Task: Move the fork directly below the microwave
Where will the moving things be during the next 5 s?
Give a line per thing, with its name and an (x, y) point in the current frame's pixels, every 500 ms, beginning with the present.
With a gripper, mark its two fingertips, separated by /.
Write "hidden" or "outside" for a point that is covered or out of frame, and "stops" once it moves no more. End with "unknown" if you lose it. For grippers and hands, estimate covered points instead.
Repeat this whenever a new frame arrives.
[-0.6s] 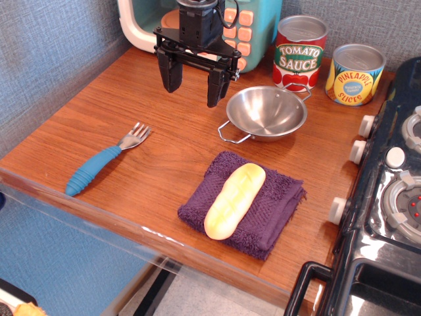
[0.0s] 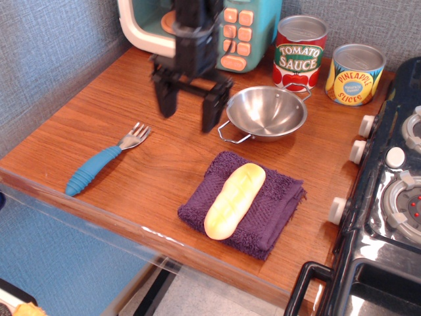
fork with blue handle: (107, 158) (107, 158) (107, 158) (107, 158) (108, 159) (113, 108) (107, 84) (113, 86) (120, 90) stops
black robot gripper: (167, 117)/(207, 132) (128, 137)/(166, 153) (90, 157)/(124, 174) (77, 167)/(105, 184) (87, 170)/(104, 180) (93, 116)/(112, 125) (89, 92)/(107, 101) (95, 94)/(112, 102) (102, 96)/(123, 105) (98, 82)/(131, 94) (82, 53)/(120, 66)

